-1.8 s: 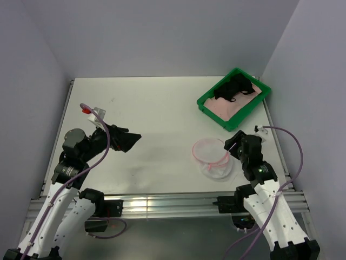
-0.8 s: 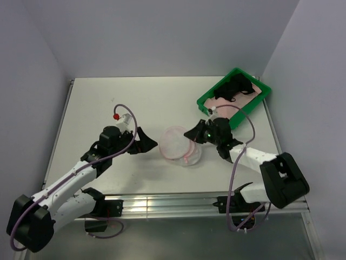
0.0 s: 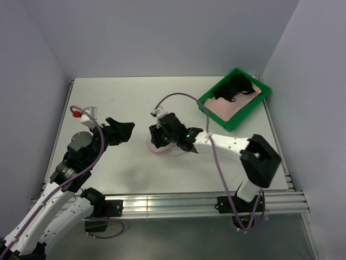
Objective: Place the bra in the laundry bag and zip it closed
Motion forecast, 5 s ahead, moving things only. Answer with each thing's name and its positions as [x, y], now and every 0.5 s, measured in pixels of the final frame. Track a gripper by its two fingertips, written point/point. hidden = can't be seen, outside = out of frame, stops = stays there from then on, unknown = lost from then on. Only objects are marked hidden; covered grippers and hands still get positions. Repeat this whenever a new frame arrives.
white mesh laundry bag with pink trim: [169, 139] [170, 139] [171, 139] [169, 137] [168, 133] [164, 151] [164, 152] [164, 152] [145, 133] [136, 130] [137, 139]
robot's left gripper: [120, 125]/[133, 123] [113, 128]/[123, 126] [117, 135]/[127, 132] [117, 135]/[127, 132] [122, 139]/[132, 136] [137, 145]/[150, 141] [144, 145]/[153, 143] [144, 150]/[145, 150] [126, 116]/[126, 116] [111, 133]/[111, 133] [109, 136]/[111, 135]
robot's right gripper: [152, 141]/[159, 137] [149, 144]/[155, 140] [147, 143]/[153, 138] [148, 141]/[148, 141] [150, 128]/[150, 128] [164, 140]/[164, 140] [168, 138]/[168, 138] [168, 136]/[168, 136] [154, 119]/[154, 119] [160, 123]/[160, 123] [175, 122]/[181, 123]

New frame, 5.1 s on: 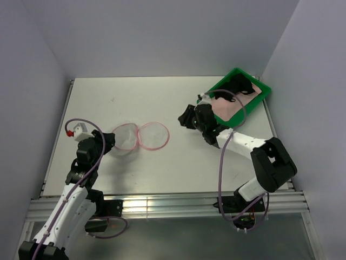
black bra: [234, 88] [234, 88] [234, 88] [233, 87] [231, 86] [212, 106] [194, 143] [188, 156] [188, 155] [189, 151] [190, 129]
robot's left gripper: [108, 138]/[113, 134] [103, 123]/[116, 118] [110, 130]/[124, 130] [111, 130]/[125, 130] [110, 130]/[124, 130] [113, 129]/[126, 130] [133, 133]/[145, 134] [160, 143]/[173, 145] [164, 141]/[178, 144] [159, 137]/[173, 140] [157, 129]/[171, 136]
robot's right gripper: [179, 118]/[185, 119] [228, 89]/[238, 95] [234, 88]/[241, 94] [233, 79]/[237, 82] [233, 82]/[233, 82] [218, 80]/[218, 80] [201, 151]/[208, 153] [204, 150]/[213, 153] [202, 147]/[205, 149] [196, 124]/[196, 124] [192, 110]/[192, 110]

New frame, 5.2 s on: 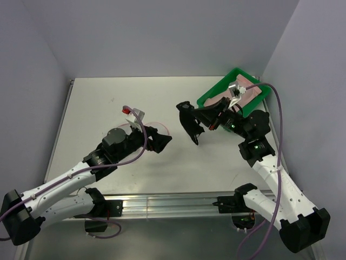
black bra: [190, 121] [183, 145] [181, 135] [178, 137] [183, 132] [182, 133] [181, 139] [180, 151] [174, 161] [171, 161] [172, 153]
robot's left gripper: [157, 129]/[171, 136] [158, 136]/[169, 149] [173, 148]/[176, 155] [172, 141]/[178, 154] [174, 139]/[182, 152] [178, 139]/[178, 139] [178, 143]/[178, 143] [184, 146]/[184, 146] [182, 152]/[182, 152] [178, 152]/[178, 152] [158, 130]/[167, 138]
robot's right gripper: [191, 110]/[191, 110] [185, 113]/[185, 113] [184, 109]/[184, 109] [184, 106]/[184, 106] [187, 103]/[187, 103] [191, 99]/[191, 99] [195, 98]/[199, 98] [191, 137]/[196, 118] [180, 163]/[177, 141] [175, 157]/[175, 149] [175, 147]/[175, 146]

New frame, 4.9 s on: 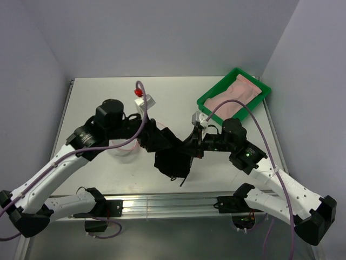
white mesh laundry bag with pink trim: [135, 139] [135, 139] [135, 139] [135, 139] [139, 138] [159, 140] [158, 140] [158, 149] [152, 159] [158, 149] [156, 143]
black bra: [172, 156] [165, 135] [159, 124] [164, 119] [170, 115] [174, 108] [159, 132] [158, 143] [148, 153] [151, 146] [152, 144]
robot's left gripper: [164, 135]/[171, 144] [118, 134]/[131, 131] [101, 139]/[118, 131] [109, 132]/[122, 128] [128, 129]/[128, 129] [144, 137]/[144, 137] [142, 134]/[142, 134] [146, 133]/[146, 133] [149, 132]/[149, 132] [149, 140]/[149, 140] [145, 139]/[145, 139]
robot's right gripper: [175, 149]/[175, 148] [170, 129]/[171, 128] [165, 118]/[165, 117] [172, 113]/[172, 112] [178, 110]/[178, 110] [181, 106]/[182, 106] [165, 131]/[166, 131] [159, 144]/[160, 144] [145, 148]/[145, 148] [151, 135]/[152, 135] [148, 141]/[163, 141]

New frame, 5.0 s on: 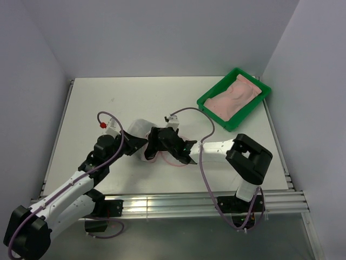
white mesh laundry bag with pink trim: [156, 144] [153, 143] [153, 142] [155, 141] [154, 138] [136, 130] [134, 130] [134, 134] stops
black bra: [152, 144] [147, 143] [146, 143] [150, 142] [157, 138] [136, 131] [122, 130] stops
pink bra: [233, 99] [233, 99] [233, 99] [233, 99] [233, 99] [233, 99] [233, 99] [233, 99] [232, 99] [229, 99] [202, 104]
robot's left gripper: [146, 140]/[146, 140] [138, 134]/[138, 134] [138, 134]/[138, 134] [136, 131]/[136, 131] [134, 128]/[134, 128] [115, 121]/[115, 121] [103, 137]/[113, 127] [102, 121]/[115, 116] [108, 124]/[122, 122] [109, 124]/[123, 122] [120, 124]/[132, 123]
robot's right gripper: [147, 141]/[162, 141] [178, 148]/[188, 148] [187, 155]/[193, 155] [189, 140]/[189, 140] [178, 121]/[178, 121] [154, 102]/[154, 102] [159, 103]/[169, 103] [217, 86]/[227, 90] [224, 99]/[236, 104] [234, 95]/[234, 95] [197, 113]/[197, 113]

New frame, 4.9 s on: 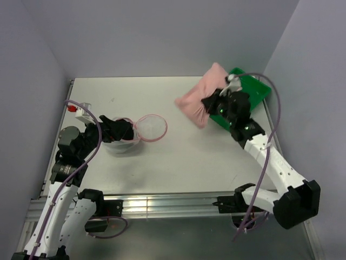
pink bra: [204, 96] [188, 161] [188, 162] [188, 162] [190, 156] [189, 152] [188, 151] [188, 151] [187, 156] [178, 165] [183, 157]
robot's left gripper: [117, 123]/[129, 122] [149, 137]/[161, 138] [158, 148]/[169, 148] [159, 152]/[170, 153] [160, 159]/[173, 161] [168, 148]/[179, 154] [172, 148]/[183, 154] [179, 148]/[185, 152] [182, 150]/[182, 150] [182, 146]/[182, 146] [178, 149]/[178, 149]
robot's right gripper: [203, 99]/[203, 99] [194, 158]/[204, 157] [192, 148]/[204, 149] [191, 149]/[191, 149] [193, 133]/[193, 133] [194, 131]/[194, 131] [193, 130]/[193, 130] [193, 130]/[193, 130] [199, 128]/[199, 128] [196, 126]/[206, 119] [184, 155]/[184, 135]

